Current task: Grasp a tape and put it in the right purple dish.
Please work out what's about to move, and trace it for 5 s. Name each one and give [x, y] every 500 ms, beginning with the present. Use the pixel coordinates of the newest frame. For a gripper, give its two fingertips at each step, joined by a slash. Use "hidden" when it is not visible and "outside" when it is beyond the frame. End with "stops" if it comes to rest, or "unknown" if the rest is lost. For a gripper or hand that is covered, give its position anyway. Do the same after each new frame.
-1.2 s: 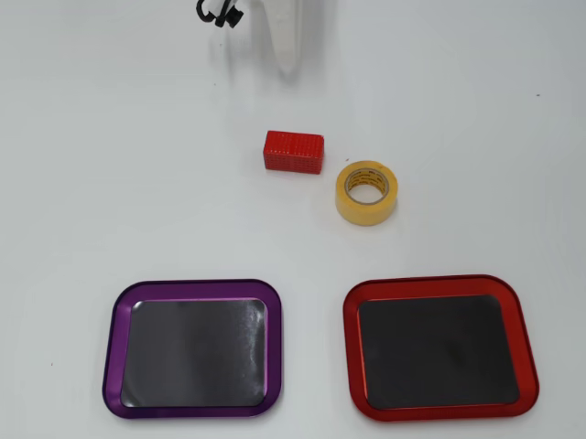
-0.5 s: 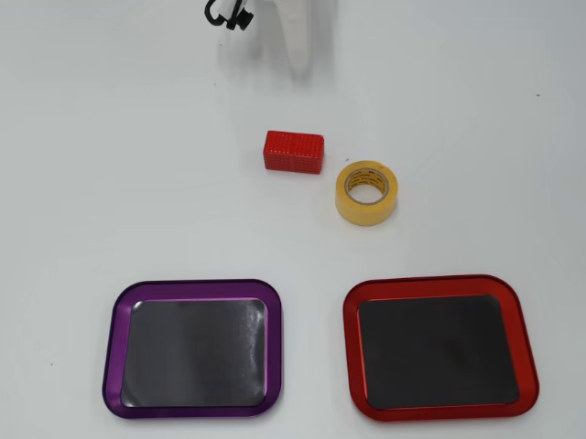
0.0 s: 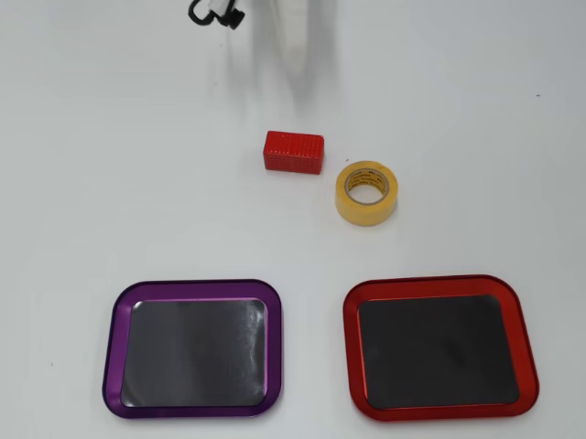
yellow tape roll: [366, 193] [366, 193] [366, 193] [366, 193] [374, 191] [382, 143] [370, 42] [231, 125] [182, 241] [179, 327] [180, 368]
white robot gripper: [296, 73]/[299, 72] [341, 97]/[342, 96] [369, 131]/[366, 124] [385, 174]/[379, 154] [383, 194]/[378, 160] [381, 137]/[381, 128] [370, 37]/[367, 32] [231, 126]/[234, 121] [183, 241]/[187, 234] [175, 268]/[185, 263] [167, 262]/[177, 252]

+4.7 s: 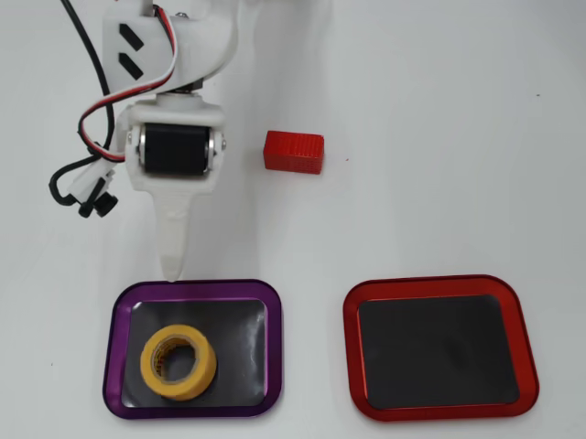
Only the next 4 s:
white robot gripper: [171, 278]/[184, 274] [166, 257]/[174, 244] outside [272, 60]/[276, 61] [273, 66]/[277, 66] [274, 71]/[277, 69] stops

